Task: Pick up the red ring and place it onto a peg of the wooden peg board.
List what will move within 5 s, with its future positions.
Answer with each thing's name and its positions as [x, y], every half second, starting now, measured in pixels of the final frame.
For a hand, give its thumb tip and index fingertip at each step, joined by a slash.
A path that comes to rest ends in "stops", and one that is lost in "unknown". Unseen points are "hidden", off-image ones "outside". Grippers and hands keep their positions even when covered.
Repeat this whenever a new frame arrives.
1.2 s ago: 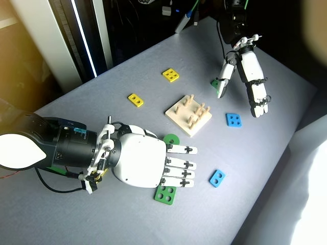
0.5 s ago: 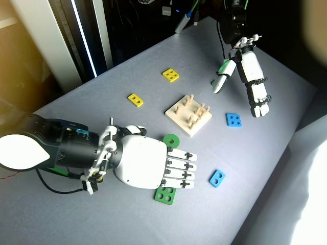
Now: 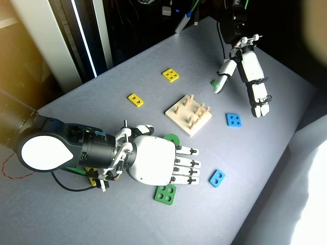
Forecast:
left robot hand: [152, 131]/[198, 152] [156, 134]/[197, 155] [160, 136]/[193, 152] [162, 137]/[188, 149] [165, 138]/[182, 145] [166, 138]/[179, 143] [171, 124]/[184, 127] [178, 104]/[192, 104] [182, 94]/[195, 92] stops
right robot hand: [216, 92]/[257, 117] [216, 92]/[258, 117] [217, 92]/[259, 117] [217, 92]/[260, 117] [217, 92]/[260, 117] [217, 92]/[259, 117] [217, 92]/[259, 116] [218, 92]/[260, 116] [220, 92]/[262, 116] [221, 93]/[264, 116] [221, 93]/[265, 116]

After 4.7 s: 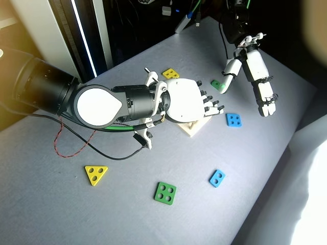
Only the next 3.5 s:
left robot hand: [183, 94]/[196, 91] [182, 95]/[194, 93] [183, 97]/[196, 95] [183, 98]/[196, 95] [183, 99]/[202, 97] [180, 100]/[208, 98] [169, 91]/[217, 94] [152, 76]/[229, 85]
right robot hand: [221, 93]/[265, 116] [221, 93]/[265, 116] [221, 93]/[265, 116] [221, 93]/[265, 116] [220, 93]/[264, 116] [221, 92]/[265, 115] [227, 72]/[260, 90] [237, 40]/[248, 49]

